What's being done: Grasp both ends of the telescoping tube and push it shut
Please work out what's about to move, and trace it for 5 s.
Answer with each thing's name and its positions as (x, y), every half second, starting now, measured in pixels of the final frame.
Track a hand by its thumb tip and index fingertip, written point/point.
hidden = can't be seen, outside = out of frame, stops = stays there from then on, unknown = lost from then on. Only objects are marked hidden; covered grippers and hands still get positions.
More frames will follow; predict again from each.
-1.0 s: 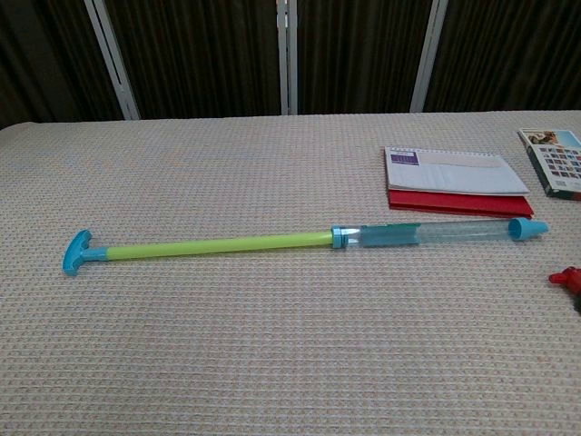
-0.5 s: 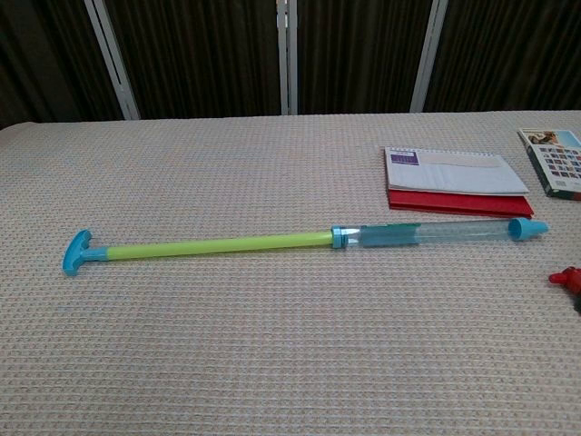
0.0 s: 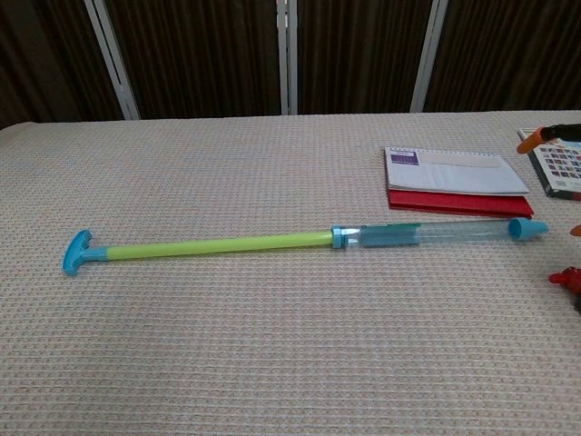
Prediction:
green and blue telescoping water squirter tube: (306, 240) (306, 240) (306, 240) (306, 240) (306, 241) (308, 240) (309, 239) (309, 237) (309, 236) (313, 230) (318, 227)
left robot hand: outside outside outside outside (12, 218)/(22, 152) (71, 238)/(84, 208) (92, 252)/(103, 239) (95, 257)/(106, 243) (97, 257)/(107, 242) (108, 249)/(119, 233) (141, 244)/(151, 229)
right robot hand: (572, 233)/(519, 151) (507, 239)/(478, 202) (495, 243)/(475, 215) (493, 244)/(480, 223) (492, 244)/(482, 226) (494, 241)/(484, 222) (495, 238)/(485, 218) (495, 236)/(484, 215) (495, 234)/(484, 213) (489, 229)/(478, 208) (464, 229)/(452, 207)

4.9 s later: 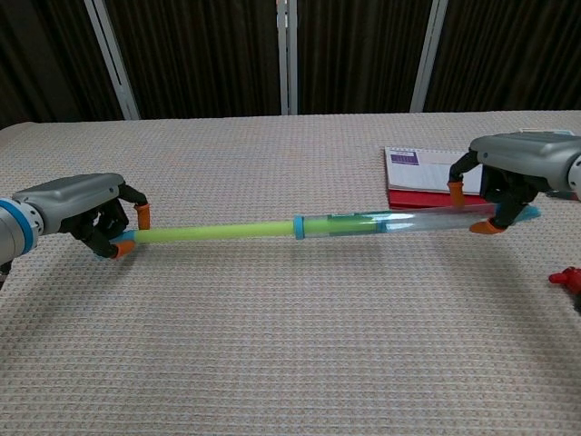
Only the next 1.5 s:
left robot hand: (134, 243)/(144, 229) (167, 244)/(176, 229) (190, 247)/(200, 232) (191, 245)/(209, 221)
right robot hand: (470, 228)/(458, 206) (437, 235)/(426, 212) (409, 237)/(399, 216) (410, 244)/(380, 195)

